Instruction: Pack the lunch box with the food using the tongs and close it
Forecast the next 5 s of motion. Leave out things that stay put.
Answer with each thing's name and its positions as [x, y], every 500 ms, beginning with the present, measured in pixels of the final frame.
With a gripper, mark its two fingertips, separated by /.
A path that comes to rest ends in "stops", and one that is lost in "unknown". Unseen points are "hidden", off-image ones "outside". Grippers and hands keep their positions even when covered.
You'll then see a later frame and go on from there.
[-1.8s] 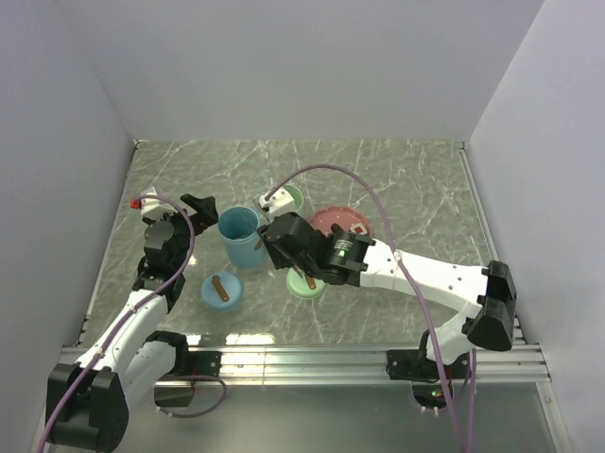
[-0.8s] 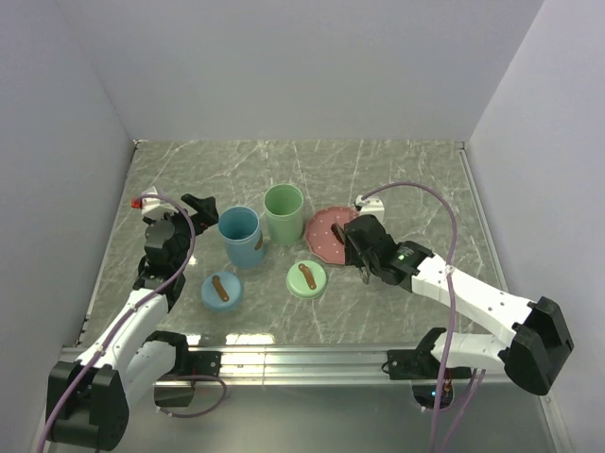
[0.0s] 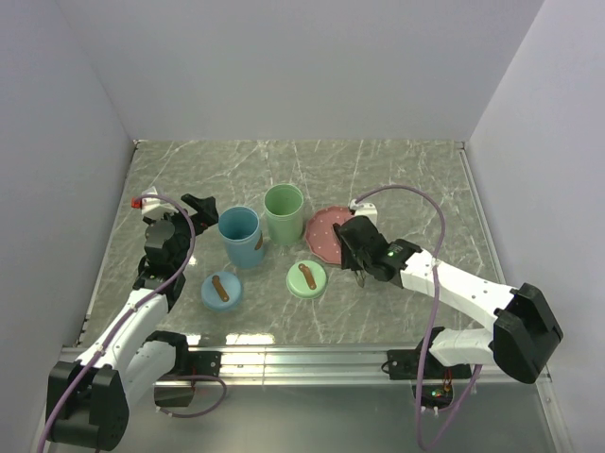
metal tongs: [351, 254] [346, 236] [342, 218] [320, 215] [309, 217] [309, 217] [326, 224] [355, 242] [366, 253] stops
dark spiky food piece: [339, 233] [333, 211] [327, 189] [301, 186] [288, 191] [284, 204] [283, 213] stops
robot's right gripper: [345, 257]/[357, 256] [347, 260]/[355, 259] [340, 223]/[348, 222] [316, 213]/[324, 210] [302, 221]/[311, 217] [299, 220]/[312, 215] [318, 223]/[332, 219] [355, 246]/[370, 245] [361, 255]/[376, 255] stops

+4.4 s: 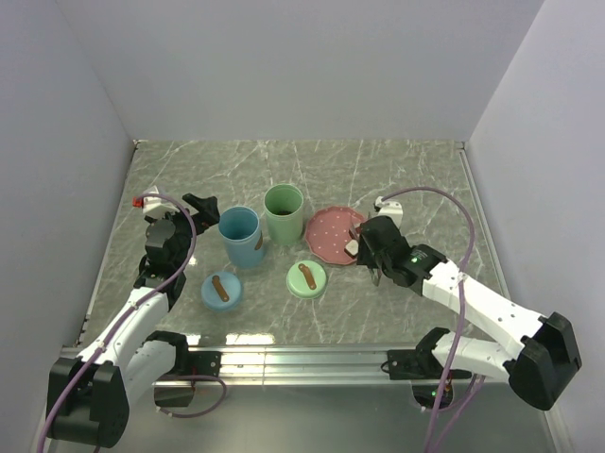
metal tongs: [367, 252] [365, 257] [365, 257] [365, 258] [365, 259] [364, 245] [341, 217] [315, 219] [309, 217] [324, 221] [353, 252]
sushi roll with red centre: [358, 229] [358, 229] [358, 229] [358, 229] [358, 229] hidden [324, 183] [294, 190] hidden hidden hidden
robot's right gripper: [361, 251]/[376, 252] [359, 255]/[374, 255] [359, 254]/[374, 255] [358, 258]/[373, 258] [359, 260]/[374, 260] [359, 252]/[370, 252] [338, 215]/[350, 213] [306, 222]/[317, 217] [300, 222]/[315, 215] [312, 225]/[328, 219] [345, 253]/[362, 251]

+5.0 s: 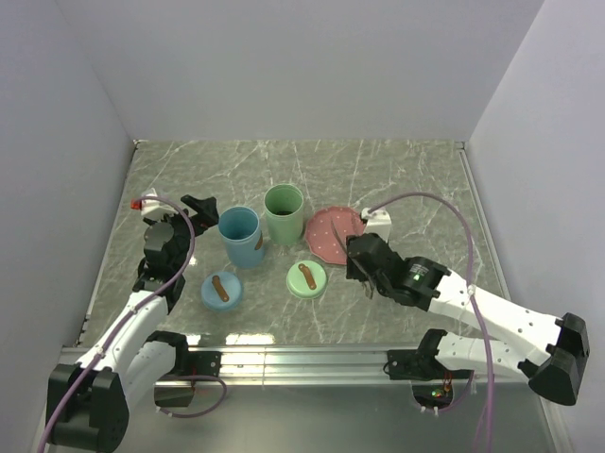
metal tongs: [355, 255] [365, 276] [364, 277] [362, 276] [358, 255] [338, 216] [296, 214] [277, 231] [270, 241] [270, 239] [307, 221]
sushi roll with pale centre: hidden [353, 249] [354, 248] [353, 247] [350, 226] [328, 183] [276, 184] [248, 204] [239, 217] [241, 230] [241, 233]
robot's right gripper: [348, 260]/[364, 258] [354, 278]/[370, 278] [356, 278]/[372, 278] [355, 282]/[367, 281] [349, 257]/[361, 257] [335, 212]/[347, 211] [291, 217]/[302, 212] [272, 235]/[282, 228] [264, 245]/[277, 236] [264, 245]/[277, 234] [281, 227]/[295, 219]

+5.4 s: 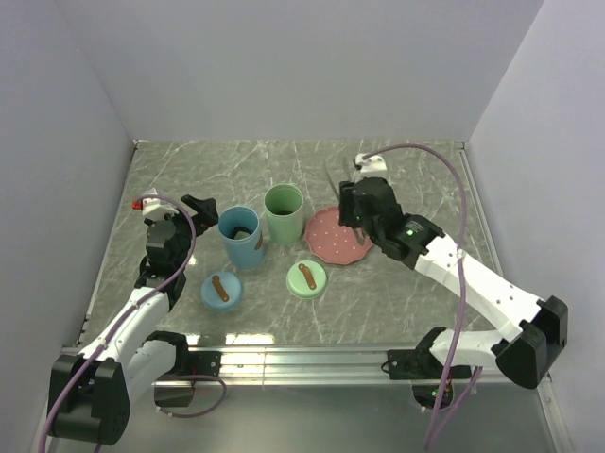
metal tongs: [348, 202] [383, 227] [390, 236] [390, 235] [397, 240] stops
robot's left gripper: [187, 212]/[212, 199] [187, 211]/[212, 198] [186, 210]/[212, 198] [187, 210]/[212, 198] [188, 210]/[213, 198] [187, 210]/[212, 198] [185, 212]/[210, 199] [172, 212]/[197, 198] [172, 217]/[197, 202] stops
robot's right gripper: [340, 206]/[356, 204] [381, 234]/[395, 237] [382, 241]/[396, 244] [384, 240]/[397, 243] [384, 243]/[400, 246] [386, 245]/[405, 249] [380, 222]/[403, 228] [354, 203]/[377, 203] [309, 241]/[327, 235] [302, 264]/[316, 257] [299, 272]/[313, 265]

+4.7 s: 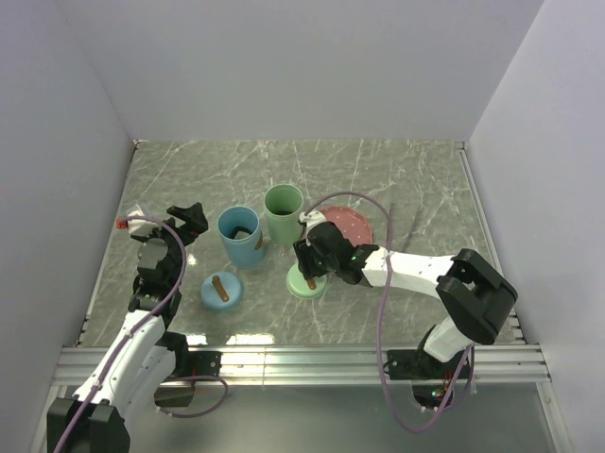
green lid with brown strap: [306, 279] [307, 280] [311, 281] [317, 239] [299, 170] [285, 185] [284, 192] [284, 196] [283, 200] stops
robot's right gripper: [300, 267]/[313, 261] [299, 272]/[310, 266] [305, 272]/[310, 270] [321, 232]/[326, 230] [289, 152]/[294, 150] [281, 177]/[286, 175] [279, 186]/[283, 184] [278, 189]/[282, 187] [277, 190]/[281, 188] stops

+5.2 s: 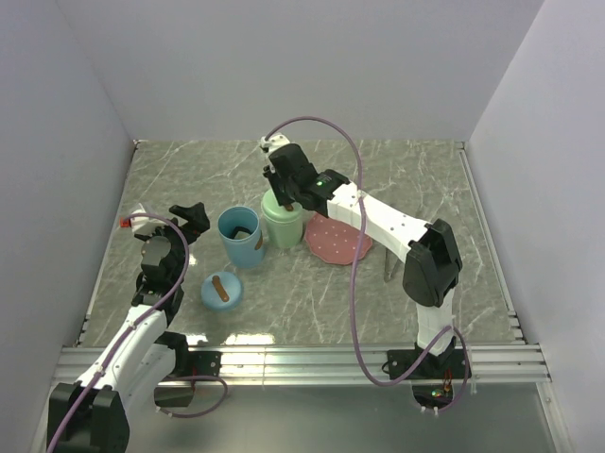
robot's right gripper: [277, 193]/[281, 191] [277, 185]/[282, 182] [275, 186]/[279, 184] [275, 185]/[280, 182] [275, 189]/[279, 186] [277, 191]/[281, 189] [276, 192]/[280, 190] [279, 196]/[285, 194] [278, 196]/[285, 194] [274, 201]/[292, 195] [298, 205]/[319, 199]

